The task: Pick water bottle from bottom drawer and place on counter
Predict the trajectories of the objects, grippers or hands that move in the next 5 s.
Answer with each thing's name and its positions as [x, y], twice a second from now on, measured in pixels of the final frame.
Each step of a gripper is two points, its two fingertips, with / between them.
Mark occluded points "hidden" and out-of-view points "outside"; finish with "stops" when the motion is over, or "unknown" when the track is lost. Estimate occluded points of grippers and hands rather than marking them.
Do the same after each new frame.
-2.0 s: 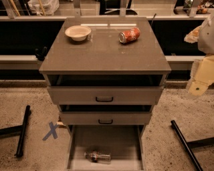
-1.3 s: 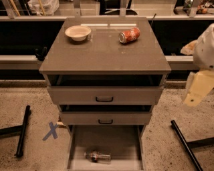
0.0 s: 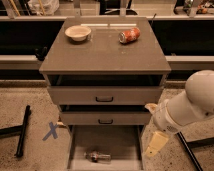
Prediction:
robot gripper: [145, 106]/[146, 156] [128, 120]/[128, 167] [124, 125]/[124, 170] [125, 128]/[125, 170] [126, 133]/[125, 170] [127, 137]/[125, 170] [125, 140]/[123, 170] [118, 139]/[118, 170] [112, 138]/[111, 167] [105, 138]/[104, 166] [100, 139]/[99, 166]

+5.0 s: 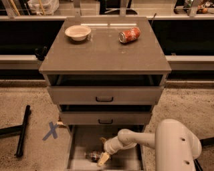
clear plastic water bottle: [98, 156] [98, 156] [98, 156] [99, 155] [101, 153] [103, 150] [109, 146] [109, 147] [109, 143] [109, 137] [108, 130]
robot gripper: [100, 139]/[99, 166] [98, 137]/[96, 164] [96, 137]/[95, 163] [96, 140]/[95, 162] [97, 141]/[97, 159] [99, 143]/[98, 156] [104, 139]/[105, 153] [103, 140]/[104, 153] [104, 136]/[105, 149] [104, 129]/[106, 144] [103, 122]/[106, 138]

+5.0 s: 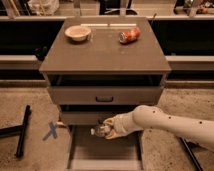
clear plastic water bottle: [108, 130] [113, 123] [120, 113] [125, 103] [126, 97] [126, 90] [125, 84] [130, 76] [134, 67] [133, 59] [132, 51]
robot gripper: [103, 122]/[106, 138] [108, 115]/[110, 131] [115, 105]/[117, 121] [120, 95]/[122, 112] [120, 88]/[122, 106] [120, 81]/[122, 100] [119, 74]/[121, 94] [123, 66]/[125, 86] [129, 56]/[128, 75] [129, 47]/[127, 67] [129, 39]/[126, 58]

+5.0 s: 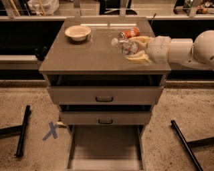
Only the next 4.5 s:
robot gripper: [129, 39]/[126, 58] [128, 37]/[125, 56] [126, 36]/[124, 55] [127, 38]/[124, 56] [126, 40]/[123, 56] [125, 40]/[121, 56] [124, 41]/[121, 56] [126, 39]/[122, 60] [131, 35]/[127, 70] [133, 34]/[129, 70]

